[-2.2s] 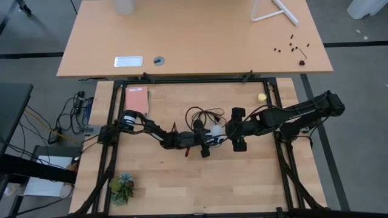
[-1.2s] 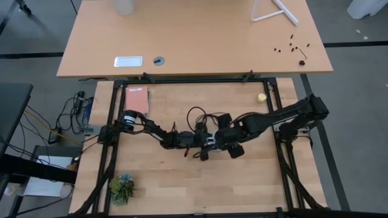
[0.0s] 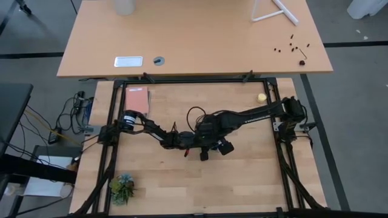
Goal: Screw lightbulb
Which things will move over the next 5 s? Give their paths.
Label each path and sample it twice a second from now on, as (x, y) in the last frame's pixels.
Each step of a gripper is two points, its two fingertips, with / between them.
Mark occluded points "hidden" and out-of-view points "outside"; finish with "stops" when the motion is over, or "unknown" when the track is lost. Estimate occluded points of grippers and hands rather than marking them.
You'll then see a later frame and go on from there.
robot's right gripper: (219, 145)/(212, 133) (219, 144)/(214, 135) (216, 143)/(216, 133) (216, 144)/(216, 130) (212, 141)/(211, 125) (215, 141)/(212, 125) (218, 139)/(218, 124) (222, 138)/(221, 123) (223, 142)/(219, 126) (223, 142)/(214, 129) (221, 142)/(212, 130)

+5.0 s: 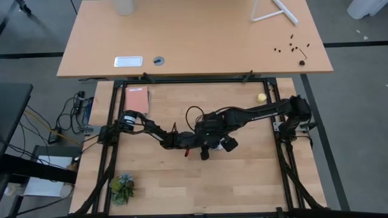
robot's right gripper: (221, 142)/(212, 130) (219, 141)/(214, 128) (217, 140)/(216, 129) (215, 140)/(216, 129) (219, 142)/(213, 129) (221, 140)/(212, 131) (218, 142)/(215, 130) (215, 142)/(215, 128) (220, 143)/(210, 131) (219, 142)/(212, 132) (213, 141)/(214, 129)

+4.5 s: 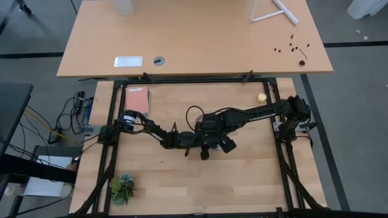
robot's left gripper: (217, 136)/(218, 142) (217, 136)/(218, 142) (217, 136)/(218, 142) (217, 136)/(218, 142) (217, 136)/(218, 142) (217, 136)/(218, 142) (216, 136)/(218, 146) (211, 137)/(214, 146) (210, 136)/(213, 145) (204, 133)/(207, 142) (201, 135)/(203, 144)
robot's right gripper: (219, 142)/(212, 132) (213, 141)/(214, 129) (214, 142)/(209, 130) (217, 141)/(214, 129) (215, 141)/(214, 129) (212, 141)/(212, 127) (210, 139)/(210, 124) (217, 140)/(217, 125) (223, 139)/(223, 125) (226, 141)/(225, 126) (223, 142)/(223, 128)

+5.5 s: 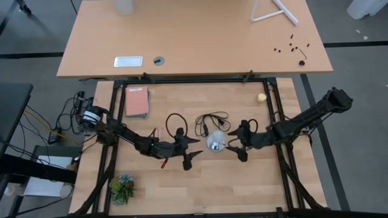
white lightbulb: (218, 136) (218, 136) (218, 136) (218, 136) (215, 137) (210, 138) stops
round silver lamp base: (215, 143) (215, 143) (215, 143) (215, 143) (213, 144) (209, 144) stops
robot's left gripper: (200, 141)/(203, 150) (208, 141)/(211, 151) (209, 139)/(210, 150) (210, 144)/(211, 155) (209, 136)/(211, 146) (203, 143)/(205, 152) (200, 148)/(202, 155) (203, 142)/(206, 150) (206, 139)/(210, 149) (209, 140)/(212, 147) (209, 140)/(212, 146)
robot's right gripper: (226, 147)/(228, 134) (229, 153)/(232, 140) (225, 157)/(230, 143) (221, 160)/(226, 147) (214, 154)/(218, 141) (211, 154)/(214, 141) (212, 156)/(215, 143) (217, 151)/(222, 138) (213, 149)/(218, 136) (214, 148)/(220, 136) (212, 145)/(219, 133)

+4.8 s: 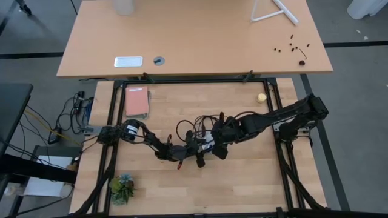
robot's right gripper: (214, 146)/(220, 134) (212, 145)/(219, 133) (210, 144)/(219, 132) (211, 147)/(220, 135) (208, 146)/(216, 135) (205, 141)/(213, 130) (210, 142)/(219, 131) (213, 146)/(222, 135) (212, 152)/(219, 140) (212, 156)/(218, 144) (213, 158)/(218, 145)

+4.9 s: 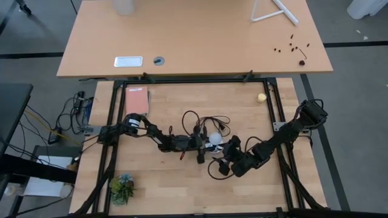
robot's right gripper: (212, 157)/(218, 145) (214, 154)/(221, 142) (216, 147)/(226, 136) (214, 146)/(224, 136) (210, 143)/(219, 132) (211, 142)/(219, 131) (212, 143)/(220, 133) (212, 142)/(217, 133) (217, 144)/(214, 133) (220, 141)/(211, 132) (216, 146)/(215, 131)

